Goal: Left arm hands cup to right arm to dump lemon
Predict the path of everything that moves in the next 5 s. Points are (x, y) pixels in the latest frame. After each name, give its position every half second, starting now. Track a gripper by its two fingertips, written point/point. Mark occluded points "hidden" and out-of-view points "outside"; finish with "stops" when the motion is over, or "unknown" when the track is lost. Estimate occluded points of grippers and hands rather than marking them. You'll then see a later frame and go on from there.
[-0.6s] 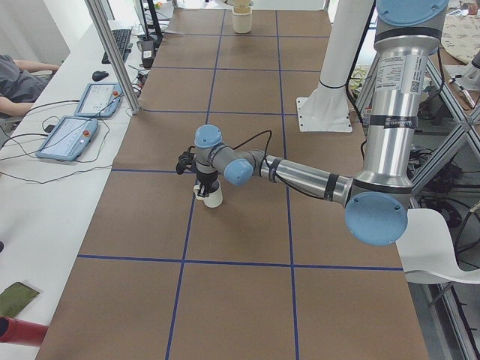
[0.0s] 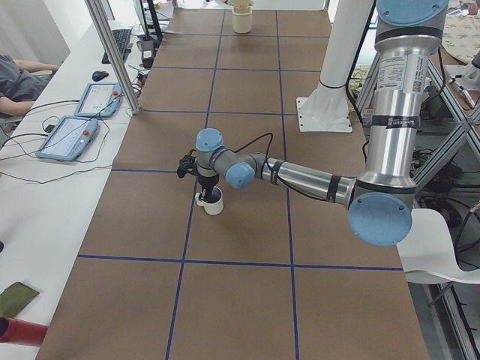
robot's left gripper: (207, 200)/(208, 197) (192, 208)/(201, 191) (182, 227)/(194, 207) (191, 254)/(201, 230) (195, 251)/(205, 227) (198, 255)/(210, 231) (201, 261)/(212, 235) (205, 264)/(215, 238) stops
robot's right gripper: (209, 3)/outside (210, 3)/outside (213, 5)/outside (218, 7)/outside (222, 9)/(222, 2) (224, 12)/(223, 5) (226, 14)/(226, 7) stops

